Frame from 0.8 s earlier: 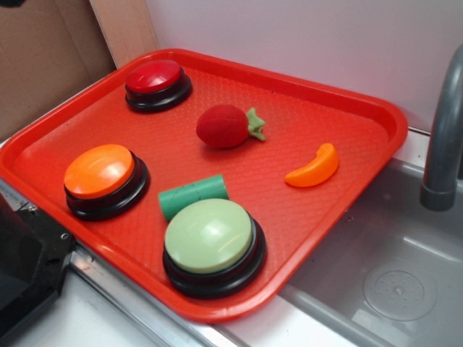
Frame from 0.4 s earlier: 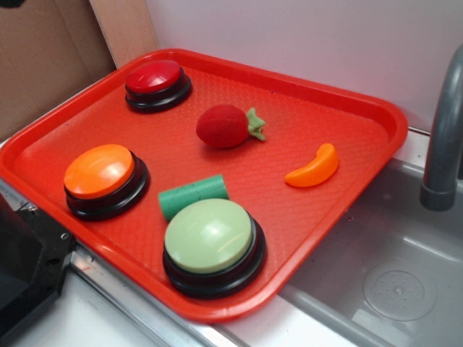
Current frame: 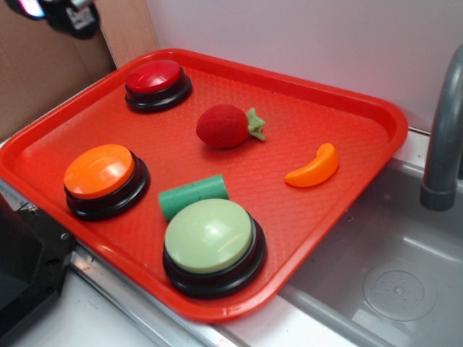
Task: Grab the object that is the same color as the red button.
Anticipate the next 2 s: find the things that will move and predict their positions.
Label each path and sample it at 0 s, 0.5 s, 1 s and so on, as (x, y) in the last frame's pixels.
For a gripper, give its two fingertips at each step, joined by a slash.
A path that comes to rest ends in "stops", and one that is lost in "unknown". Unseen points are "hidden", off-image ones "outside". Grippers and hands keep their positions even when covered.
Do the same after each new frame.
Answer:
red plush radish with green leaves: (228, 127) (228, 127) (215, 112) (184, 76) (153, 40)
robot's right gripper: (46, 18)/(85, 30) (158, 60)/(190, 79) (217, 116)/(238, 142) (221, 132)/(237, 155) (160, 60)/(180, 72)

